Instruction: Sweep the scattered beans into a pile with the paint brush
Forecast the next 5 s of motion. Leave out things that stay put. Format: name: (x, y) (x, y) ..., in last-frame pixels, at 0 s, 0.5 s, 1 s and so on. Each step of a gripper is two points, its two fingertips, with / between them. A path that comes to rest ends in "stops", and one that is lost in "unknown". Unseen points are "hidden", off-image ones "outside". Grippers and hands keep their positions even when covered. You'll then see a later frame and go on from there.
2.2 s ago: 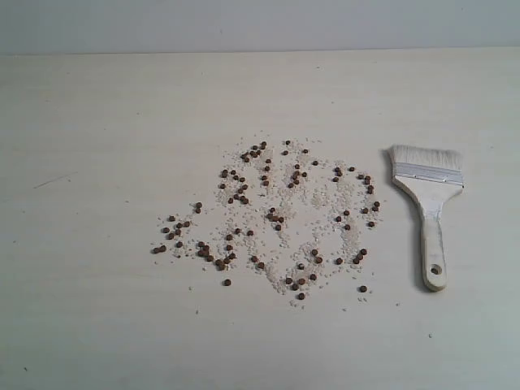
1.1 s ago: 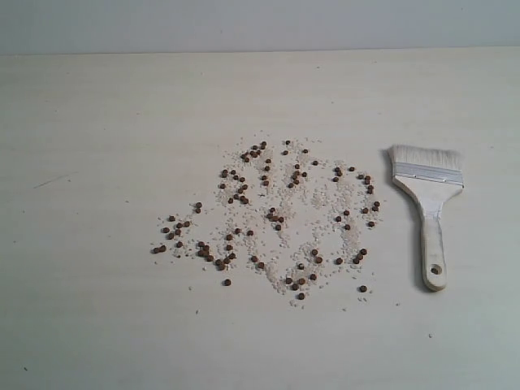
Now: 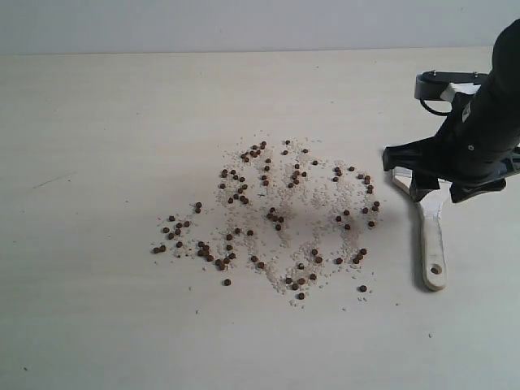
wide paint brush with pale handle: (429, 202) (430, 202) (431, 203) (434, 204) (434, 204) (432, 203) (428, 201) (430, 200) (442, 194) (455, 188) (444, 179)
robot's right gripper: (411, 194)/(452, 195) (407, 216)/(447, 216) (418, 214)/(457, 209) (415, 208)/(455, 207) (414, 212)/(454, 212) (412, 212)/(452, 212) (411, 215)/(446, 216) (417, 214)/(444, 212) (424, 201)/(452, 198) (447, 205)/(475, 197) (449, 188)/(478, 180)

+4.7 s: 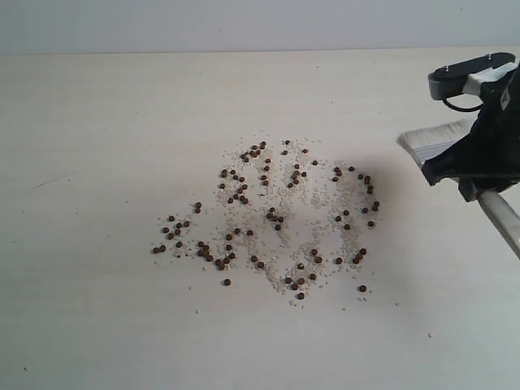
wide paint brush with pale handle: (465, 179) (431, 180) (406, 192) (404, 175) (401, 158) (405, 153) (409, 160) (385, 154) (365, 148) (361, 146) (364, 151)
robot's left gripper: outside outside outside outside outside outside (133, 8)/(141, 39) (238, 87)/(227, 141) (270, 113)/(249, 170) (319, 88)/(297, 142) (314, 120)/(306, 138)
robot's right gripper: (462, 194)/(492, 185) (430, 193)/(458, 185) (406, 205)/(431, 198) (407, 208)/(432, 202) (403, 174)/(428, 167) (405, 167)/(430, 160) (414, 175)/(438, 167) (383, 172)/(404, 166) (364, 161)/(382, 154) stops

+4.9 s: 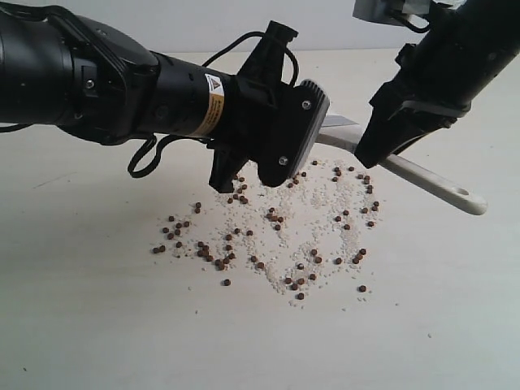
wide paint brush with pale handle: (361, 146) (375, 172) (370, 119) (350, 75) (290, 70) (243, 57) (239, 67) stops
robot's left gripper: (316, 114)/(303, 142) (337, 135)/(329, 150) (333, 132)/(328, 148) (297, 102)/(300, 116) (265, 100)/(268, 111) (225, 76)/(226, 85) (228, 105)/(230, 112) stops
robot's right gripper: (362, 160)/(379, 154) (355, 159)/(379, 153) (399, 59)/(434, 49) outside outside (506, 31)/(507, 31) (400, 3)/(401, 4) outside outside outside outside

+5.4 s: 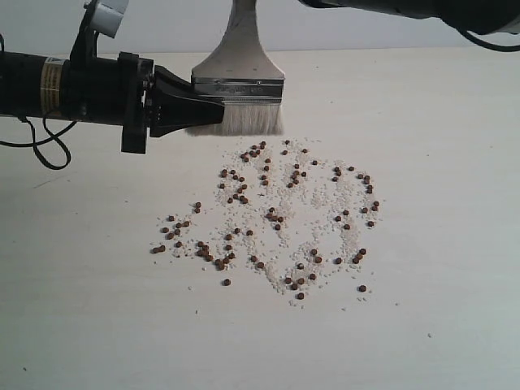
wide paint brush with pale handle: (239, 71) (240, 74) (236, 73) (225, 78) (213, 83) (208, 84) (207, 84) (207, 84) (207, 83) (212, 85) (233, 78)
robot's left gripper: (229, 108)/(230, 116) (228, 111)/(229, 119) (226, 111)/(227, 120) (197, 116)/(198, 123) (197, 121)/(198, 128) (197, 122)/(198, 129) (197, 122)/(197, 130) (196, 123)/(197, 131) (196, 122)/(197, 130) (206, 124)/(208, 132) (204, 114)/(208, 136)
robot's right gripper: outside outside (385, 55)/(385, 54) outside outside (231, 14)/outside outside outside outside outside outside

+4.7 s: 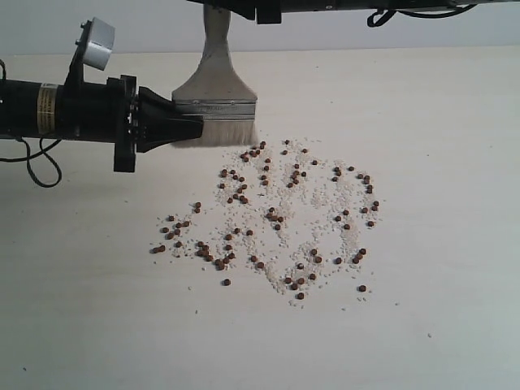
wide paint brush with pale handle: (214, 86) (245, 73) (275, 62) (340, 61) (401, 71) (418, 78) (407, 78) (422, 68) (497, 78) (468, 144) (505, 144)
robot's left gripper: (207, 125)/(208, 133) (193, 118)/(196, 137) (162, 123)/(162, 124) (58, 95)/(58, 95) outside outside outside outside stops

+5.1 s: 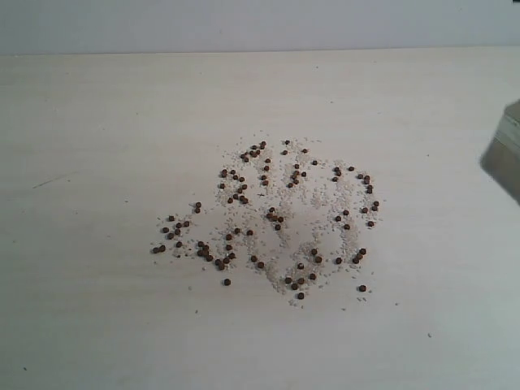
wide paint brush with pale handle: (517, 140) (444, 132) hidden (427, 166) (288, 163) (161, 187) (149, 226) (218, 216) (207, 173) (205, 161) (265, 163)
brown beans and white grains: (278, 219) (278, 219) (278, 219) (278, 219) (278, 219) (278, 219) (278, 219) (291, 219) (294, 219) (294, 219) (301, 220)
robot's right gripper: outside outside outside (455, 52)/(463, 54) (329, 55)/(336, 58) (188, 81)/(199, 83) (156, 134)/(167, 134) (210, 114)/(219, 111) (194, 73)/(204, 71) (214, 72)/(222, 75) (276, 65)/(285, 65)

